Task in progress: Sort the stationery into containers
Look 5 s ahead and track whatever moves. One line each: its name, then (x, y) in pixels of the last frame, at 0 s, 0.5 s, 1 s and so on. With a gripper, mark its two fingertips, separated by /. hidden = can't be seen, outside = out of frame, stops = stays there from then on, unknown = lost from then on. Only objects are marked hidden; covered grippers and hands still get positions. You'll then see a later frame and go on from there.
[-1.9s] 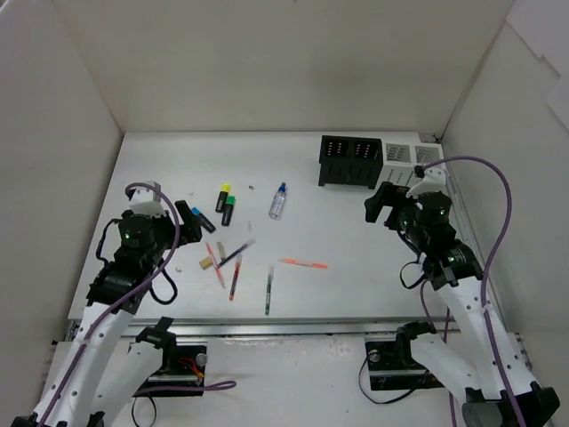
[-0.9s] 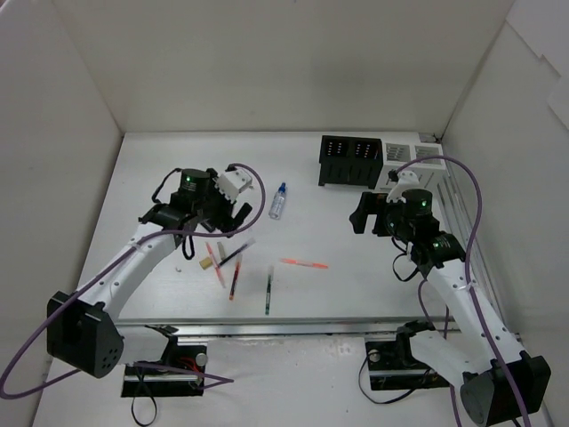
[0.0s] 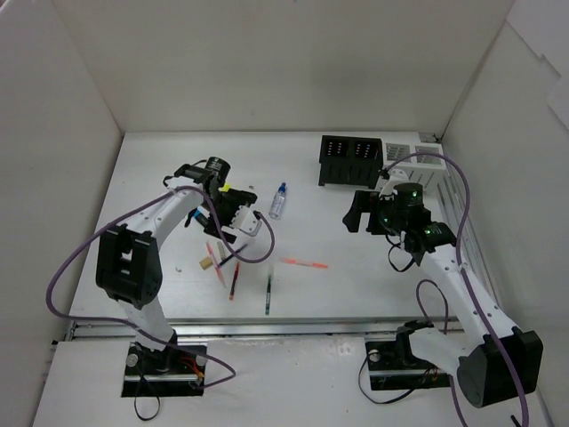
robot's left gripper: (243, 212)/(230, 236) (251, 218)/(239, 235) (254, 221)/(245, 232) (253, 223)/(247, 231) (251, 228)/(248, 230) (252, 229)/(249, 232) (251, 230)/(249, 232) (254, 231)/(254, 232) (270, 182)/(270, 182) (259, 207)/(260, 208) (248, 247)/(249, 247)
robot's right gripper: (344, 219)/(372, 220) (337, 213)/(364, 214) (335, 211)/(360, 213) (334, 211)/(359, 213) (334, 211)/(359, 213) (335, 210)/(361, 213) (335, 210)/(361, 213) (336, 209)/(362, 212) (333, 223)/(360, 217) (322, 246)/(344, 231) (295, 267)/(313, 248)

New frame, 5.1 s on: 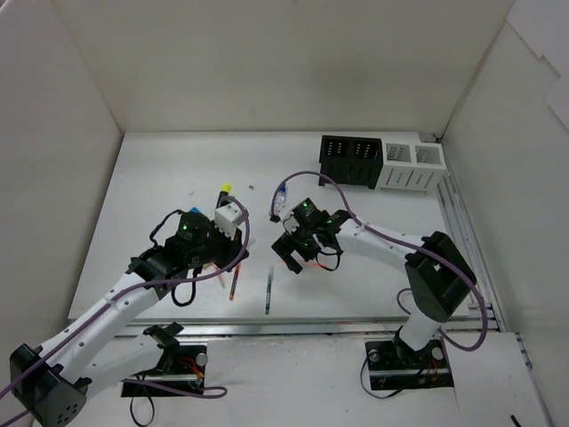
orange highlighter pen: (304, 263) (304, 263) (318, 247) (311, 190) (300, 184) (294, 184) (293, 185) (292, 186) stops
clear pen cap: hidden hidden hidden (271, 245) (280, 232) (285, 222) (284, 218) (284, 218) (284, 217) (284, 215) (281, 210)
robot's left gripper: (247, 252)/(248, 252) (243, 254)/(244, 254) (244, 253)/(244, 253) (270, 246)/(271, 246) (285, 233)/(286, 234) (284, 223)/(284, 224) (284, 222)/(284, 222) (283, 221)/(283, 221) (283, 221)/(283, 221) (284, 217)/(284, 218) (282, 211)/(282, 212)
robot's right gripper: (290, 268)/(308, 248) (294, 262)/(298, 259) (308, 238)/(309, 237) (314, 177)/(314, 177) (300, 172)/(300, 172) (297, 176)/(297, 176) (296, 177)/(296, 177) (294, 178)/(294, 178) (292, 180)/(292, 179) stops

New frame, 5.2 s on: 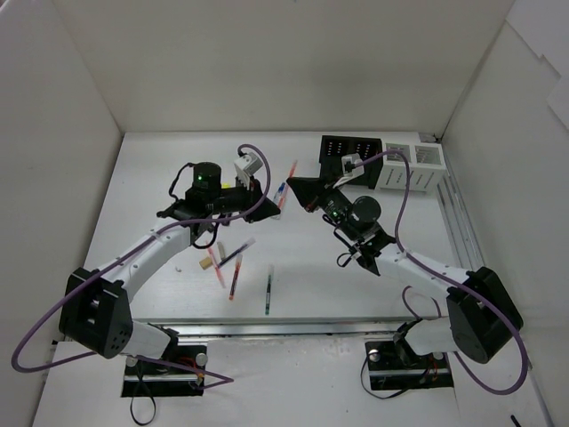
orange highlighter pen: (287, 187) (282, 184) (286, 186) (285, 203) (285, 214) (291, 207) (298, 201) (312, 173) (325, 149) (329, 148) (330, 156)
clear pen cap: (280, 208) (281, 205) (278, 205) (280, 223) (283, 235) (287, 225) (291, 214) hidden hidden hidden hidden
robot's left gripper: (279, 208)/(279, 209) (281, 206)/(281, 207) (277, 201)/(277, 201) (277, 154)/(277, 154) (247, 159)/(269, 178) (257, 192)/(276, 212) (279, 208)/(294, 225) (259, 198)/(280, 220) (240, 203)/(265, 223) (236, 201)/(262, 220) (234, 203)/(261, 222)
robot's right gripper: (288, 181)/(289, 181) (282, 179)/(282, 179) (287, 180)/(287, 179) (273, 231)/(274, 231) (291, 201)/(291, 201) (299, 196)/(299, 196) (299, 197)/(300, 198) (324, 163)/(324, 164) (329, 145)/(329, 145) (335, 146)/(335, 147) (333, 155)/(333, 156)

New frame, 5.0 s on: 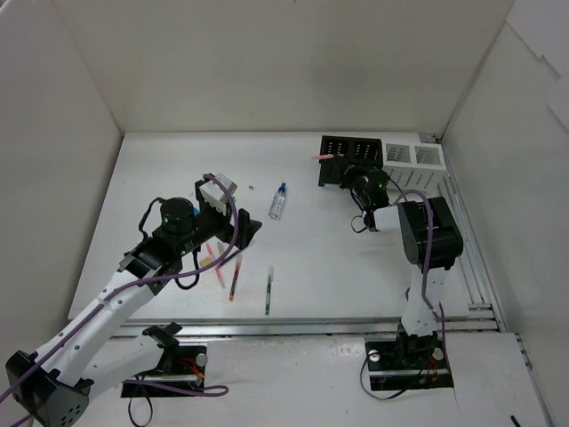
orange highlighter pen: (330, 157) (329, 156) (327, 157) (328, 195) (335, 228) (343, 240) (348, 248) (352, 252) (353, 253) (350, 237) (342, 205)
robot's left gripper: (234, 203)/(261, 222) (233, 203)/(260, 221) (231, 204)/(259, 222) (231, 205)/(258, 222) (231, 205)/(258, 222) (221, 205)/(249, 221) (218, 209)/(246, 223) (212, 208)/(241, 221) (208, 207)/(238, 219) (201, 209)/(231, 220) (197, 208)/(228, 218)
robot's right gripper: (333, 156)/(333, 156) (333, 154)/(332, 155) (334, 152)/(332, 154) (333, 152)/(332, 153) (318, 122)/(323, 135) (343, 220)/(369, 236) (345, 237)/(364, 248) (354, 242)/(363, 247) (350, 248)/(360, 254) (354, 250)/(354, 250) (340, 183)/(341, 183)

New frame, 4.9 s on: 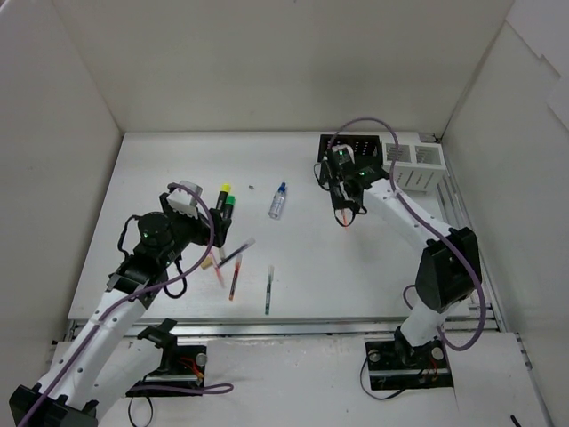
orange highlighter pen: (342, 205) hidden (360, 141) (356, 142) (350, 147) (344, 151) hidden hidden (341, 156) stops
green pen: (269, 290) (269, 290) (269, 290) (269, 290) (269, 290) (269, 290) (269, 290) (269, 290) (269, 290) (270, 289) (287, 253)
robot's left gripper: (199, 209)/(229, 218) (193, 209)/(224, 217) (196, 212)/(226, 219) (196, 212)/(225, 219) (196, 212)/(225, 219) (196, 212)/(225, 219) (195, 209)/(224, 216) (183, 219)/(213, 218) (164, 243)/(193, 231) (166, 256)/(194, 242) (173, 254)/(202, 243)
robot's right gripper: (341, 206)/(341, 205) (356, 147)/(356, 146) (355, 140)/(355, 140) (349, 139)/(349, 139) (345, 148)/(345, 148) (342, 148)/(341, 143) (333, 144)/(333, 133) (312, 135)/(341, 114) (270, 255)/(299, 241) (266, 277)/(281, 272) (282, 258)/(283, 257)

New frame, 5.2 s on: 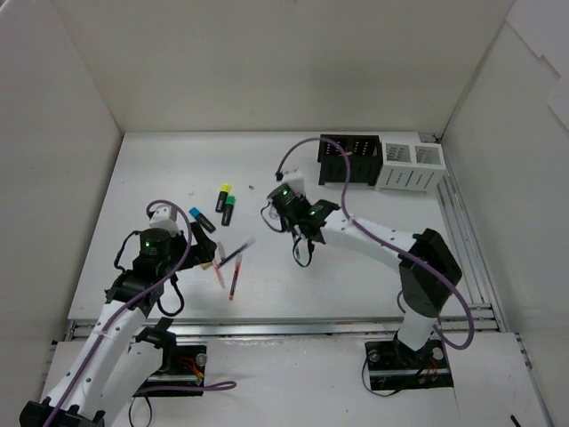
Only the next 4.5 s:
green pen: (294, 237) hidden hidden hidden (339, 153) stops
robot's left gripper: (185, 250)/(214, 244) (190, 255)/(219, 249) (189, 253)/(217, 246) (186, 254)/(211, 243) (192, 243)/(208, 233) (207, 249)/(217, 243) (205, 250)/(214, 243) (202, 252)/(209, 247) (205, 250)/(211, 246) (211, 247)/(213, 246)
robot's right gripper: (290, 219)/(291, 218) (332, 104)/(334, 104) (331, 116)/(341, 116) (311, 112)/(345, 110) (332, 169)/(366, 173) (359, 174)/(393, 184) (374, 182)/(409, 195) (377, 187)/(412, 200) (390, 187)/(425, 202) (408, 191)/(443, 209)

